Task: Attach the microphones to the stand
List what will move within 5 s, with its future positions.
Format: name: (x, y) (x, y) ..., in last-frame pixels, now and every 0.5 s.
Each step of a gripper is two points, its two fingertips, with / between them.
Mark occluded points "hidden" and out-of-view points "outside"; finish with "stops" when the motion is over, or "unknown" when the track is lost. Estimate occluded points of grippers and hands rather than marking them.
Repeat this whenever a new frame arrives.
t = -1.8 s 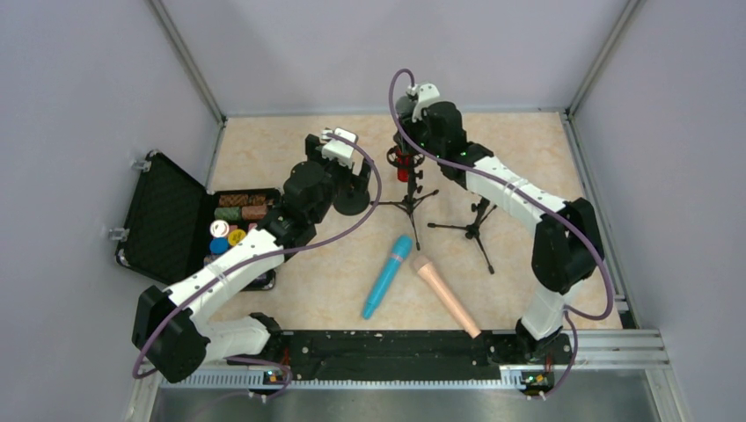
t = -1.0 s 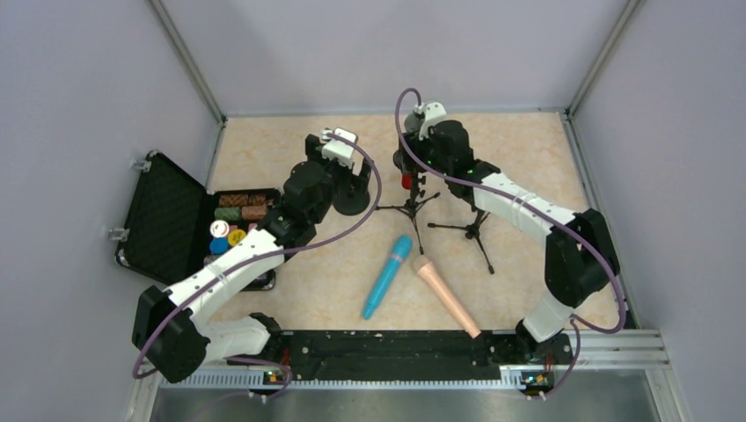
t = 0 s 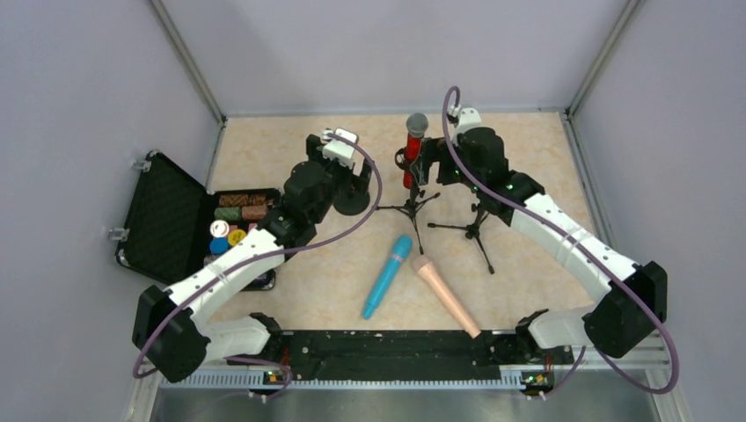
red microphone with grey head: (413, 149) (412, 150) (410, 150) (405, 150) (401, 146) (400, 138) (399, 130) (399, 112) (406, 93) (419, 65) (429, 47)
black tripod stand with ring mount: (410, 198) (410, 198) (409, 198) (407, 198) (407, 196) (407, 192) (407, 188) (409, 174) (413, 156) (419, 129) (427, 116)
robot's right gripper: (412, 167)/(444, 161) (404, 193)/(432, 186) (397, 184)/(419, 178) (401, 181)/(415, 177) (402, 179)/(412, 176) (400, 171)/(410, 167) (401, 162)/(412, 158) (402, 137)/(414, 132) (409, 125)/(421, 120) (418, 95)/(432, 92) (430, 82)/(443, 80)

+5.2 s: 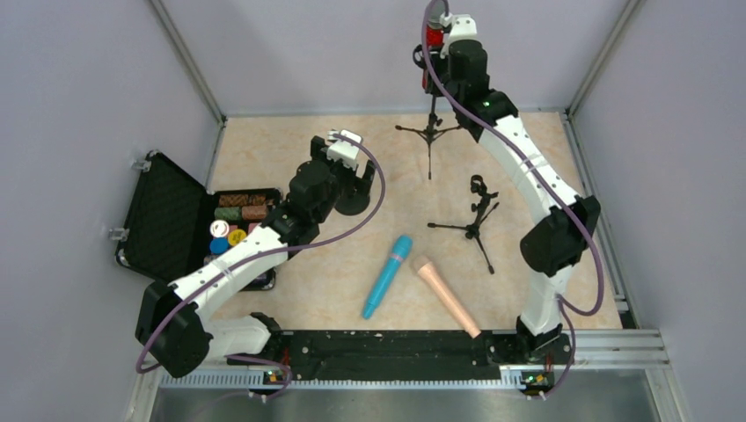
red microphone with grey head: (434, 42) (435, 44) (436, 42) (437, 42) (434, 72) (432, 96) stops
robot's left gripper: (339, 150)/(373, 165) (339, 150)/(373, 165) (339, 150)/(373, 165) (339, 150)/(373, 165) (339, 151)/(373, 166) (339, 151)/(373, 166) (341, 152)/(375, 168) (362, 166)/(391, 187) (365, 209)/(390, 226) (345, 218)/(372, 235) (338, 226)/(365, 248)
robot's right gripper: (429, 73)/(442, 71) (432, 70)/(443, 70) (432, 68)/(444, 68) (433, 68)/(444, 68) (431, 73)/(443, 72) (423, 79)/(451, 76) (425, 91)/(456, 87) (441, 130)/(474, 125) (448, 170)/(481, 165) (468, 180)/(503, 176) (468, 195)/(501, 191)

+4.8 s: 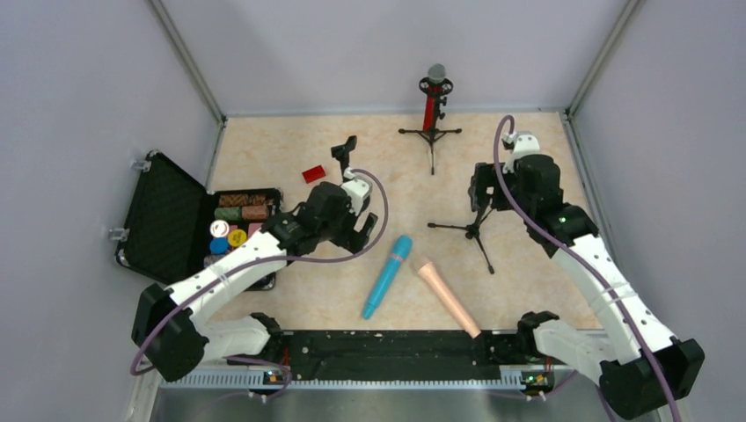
black tripod stand with clip: (474, 220) (474, 220) (468, 219) (459, 216) (435, 213) (421, 214) stops
robot's right gripper: (471, 189)/(507, 185) (466, 200)/(494, 197) (468, 197)/(480, 195) (459, 194)/(470, 191) (432, 190)/(443, 187) (414, 193)/(431, 187) (406, 176)/(434, 167) (397, 165)/(424, 156) (392, 177)/(416, 168) (389, 184)/(412, 174) (384, 188)/(405, 177)

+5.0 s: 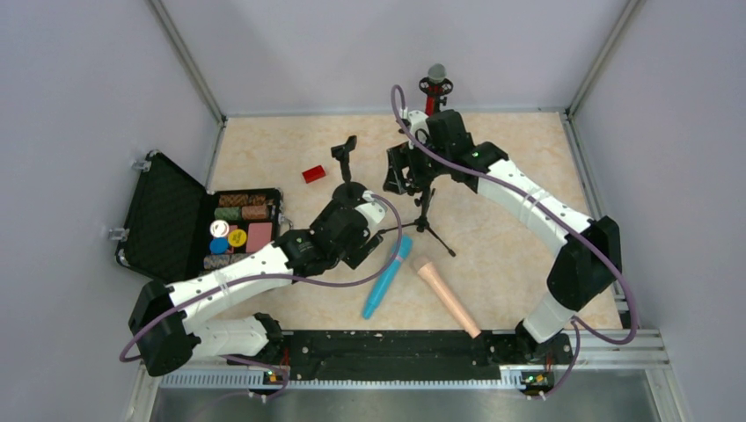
black tripod stand with clip: (421, 216) (421, 216) (421, 216) (421, 216) (421, 216) (421, 216) (421, 216) (421, 216) (423, 214) (429, 210) (440, 204)
robot's left gripper: (331, 222)/(357, 247) (330, 222)/(356, 246) (327, 221)/(353, 245) (325, 220)/(352, 244) (325, 220)/(352, 244) (325, 220)/(352, 244) (322, 220)/(350, 242) (313, 215)/(344, 233) (299, 208)/(333, 222) stops
robot's right gripper: (384, 188)/(405, 177) (393, 175)/(416, 161) (418, 177)/(440, 169) (426, 183)/(447, 178) (426, 184)/(446, 179) (425, 186)/(445, 181) (420, 194)/(438, 189) (381, 206)/(399, 193) (379, 198)/(403, 184) (393, 187)/(422, 173) (408, 177)/(437, 166)

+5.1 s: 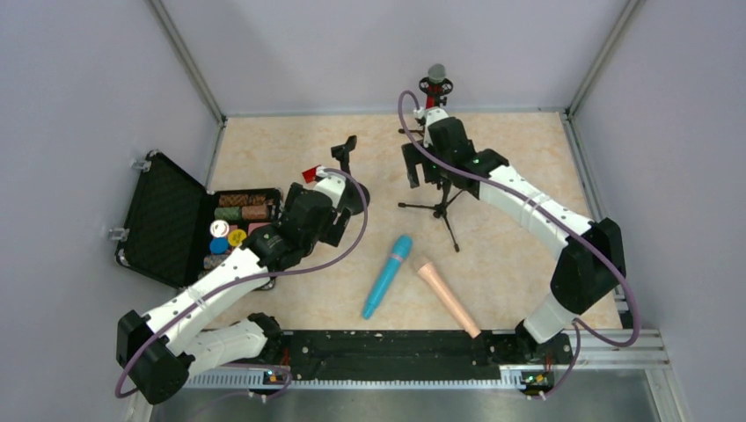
robot's right gripper: (411, 175)/(440, 166) (422, 157)/(452, 150) (432, 154)/(461, 150) (441, 168)/(469, 164) (445, 182)/(473, 179) (445, 148)/(471, 144) (451, 148)/(462, 146) (465, 157)/(472, 156) (470, 163)/(479, 162) (466, 167)/(492, 165) (456, 196)/(479, 194)

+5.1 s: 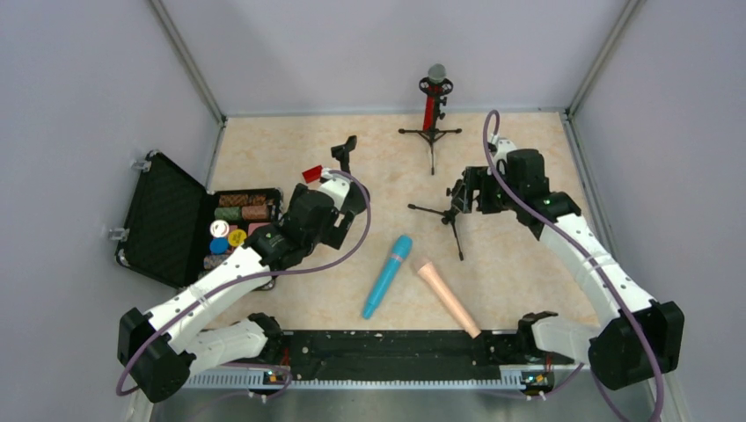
black tripod stand with clip: (452, 210) (451, 210) (446, 203) (440, 196) stops
robot's left gripper: (306, 211)/(338, 227) (306, 211)/(338, 227) (306, 211)/(338, 227) (306, 211)/(338, 227) (306, 211)/(338, 227) (306, 212)/(338, 228) (306, 212)/(338, 228) (322, 214)/(354, 230) (353, 247)/(381, 261) (371, 277)/(393, 291) (380, 285)/(389, 291)
robot's right gripper: (454, 201)/(476, 199) (437, 203)/(459, 198) (443, 182)/(454, 180) (436, 177)/(447, 176) (432, 180)/(443, 181) (421, 190)/(450, 190) (416, 219)/(447, 215) (440, 233)/(467, 233) (445, 245)/(469, 247) stops

